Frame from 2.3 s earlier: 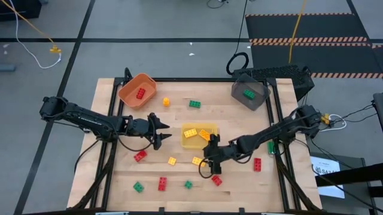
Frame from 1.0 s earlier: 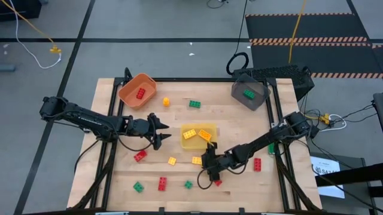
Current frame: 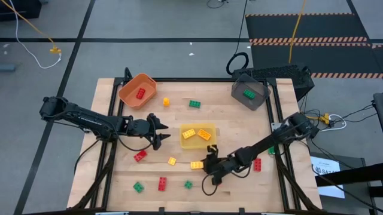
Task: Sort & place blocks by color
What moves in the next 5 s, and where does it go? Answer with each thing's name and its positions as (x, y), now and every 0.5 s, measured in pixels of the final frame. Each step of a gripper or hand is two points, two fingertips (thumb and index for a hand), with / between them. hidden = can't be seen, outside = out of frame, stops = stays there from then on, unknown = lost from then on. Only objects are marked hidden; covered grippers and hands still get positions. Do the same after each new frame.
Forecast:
long yellow brick: (197, 165) (197, 153) (197, 140) (197, 136) stops
robot's left gripper: (169, 128)/(171, 135) (169, 128)/(171, 136) (168, 129)/(171, 137) (170, 129)/(173, 137) (170, 127)/(173, 134) (173, 123)/(177, 130) (178, 122)/(182, 129) (178, 120)/(181, 127) (174, 123)/(178, 129) (169, 139)/(170, 146) (170, 149)/(169, 158)
robot's right gripper: (201, 167)/(201, 162) (205, 139)/(206, 134) (206, 137)/(208, 129) (209, 134)/(211, 124) (220, 134)/(223, 125) (219, 135)/(222, 126) (218, 138)/(221, 129) (216, 141)/(219, 131) (218, 141)/(221, 132) (224, 134)/(227, 125) (224, 128)/(228, 120)

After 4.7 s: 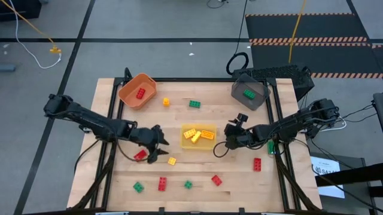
small yellow brick: (172, 161) (172, 161) (172, 161) (173, 159) (174, 156) (181, 140) (189, 133) (188, 140) stops
robot's left gripper: (169, 145)/(169, 153) (171, 151)/(169, 160) (173, 151)/(172, 165) (174, 153)/(173, 165) (175, 155)/(174, 160) (182, 137)/(182, 143) (190, 129)/(191, 136) (189, 130)/(190, 139) (172, 129)/(175, 140) (149, 141)/(154, 151) (136, 148)/(143, 157)

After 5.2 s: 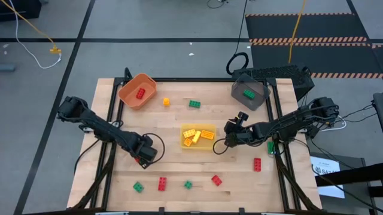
red brick: (140, 156) (139, 156) hidden (164, 109) (164, 106) (167, 107) (168, 106) (164, 100) (151, 86) (148, 87) (148, 91)
small yellow brick: (166, 102) (166, 102) (166, 102) (166, 101) (166, 99) hidden hidden hidden (166, 90) stops
robot's left gripper: (137, 151)/(144, 159) (139, 151)/(143, 156) (157, 131)/(159, 135) (155, 94)/(157, 96) (160, 100)/(162, 104) (158, 103)/(162, 112) (161, 106)/(163, 110) (153, 97)/(156, 101) (137, 88)/(141, 91) (136, 85)/(145, 91) (155, 83)/(162, 92)

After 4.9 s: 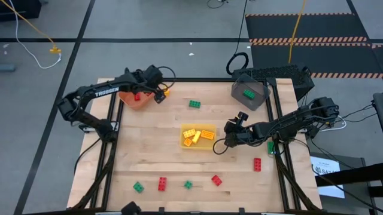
operator's hand: outside outside (147, 214)/(139, 209) (152, 214)/(143, 206) (152, 213)/(142, 204) (152, 214)/(142, 207) (152, 214)/(143, 210) (152, 214)/(141, 206) (152, 211)/(141, 202) (152, 209)/(141, 200) (155, 207)/(144, 199)
robot's left gripper: (154, 83)/(162, 92) (161, 88)/(164, 99) (163, 84)/(166, 95) (164, 83)/(165, 94) (164, 81)/(166, 92) (164, 84)/(165, 87) (166, 87)/(166, 87) (164, 85)/(165, 91) (164, 80)/(166, 87) (165, 82)/(167, 87) (164, 77)/(168, 79)

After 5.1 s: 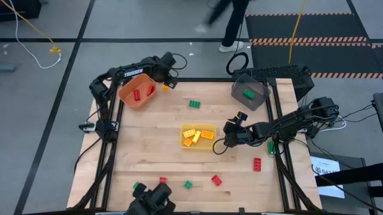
small yellow brick: (165, 87) (165, 86) (165, 86) (165, 86) (166, 86) hidden hidden (196, 130) (194, 131) hidden hidden
operator's hand: (156, 207)/(144, 198) (157, 208)/(149, 199) (158, 209)/(152, 199) (159, 209)/(153, 199) (159, 209)/(153, 198) outside outside outside outside outside outside
robot's left gripper: (163, 80)/(167, 83) (164, 79)/(168, 81) (163, 80)/(168, 82) (160, 86)/(170, 88) (163, 85)/(170, 87) (166, 88)/(170, 90) (181, 96)/(184, 100) (194, 120)/(195, 126) (195, 126)/(197, 134) (205, 119)/(207, 130) (215, 128)/(216, 138)

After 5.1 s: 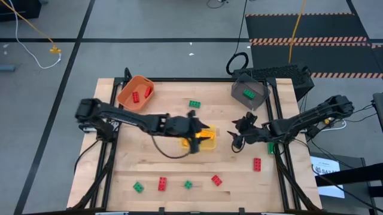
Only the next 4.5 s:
green brick: (194, 104) (194, 104) (194, 104) (194, 104) (194, 104) (194, 104) (194, 104) (194, 104) (182, 104) (173, 104)
robot's left gripper: (210, 127)/(211, 137) (179, 122)/(180, 131) (175, 130)/(175, 139) (173, 132)/(174, 141) (173, 132)/(174, 141) (173, 132)/(174, 140) (173, 132)/(174, 140) (172, 132)/(173, 141) (171, 132)/(172, 141) (167, 122)/(171, 129)
robot's right gripper: (227, 131)/(232, 122) (217, 118)/(222, 109) (204, 104)/(207, 95) (197, 105)/(201, 94) (199, 109)/(201, 99) (197, 108)/(200, 98) (196, 108)/(199, 99) (197, 107)/(198, 103) (203, 107)/(203, 107) (191, 108)/(192, 103)

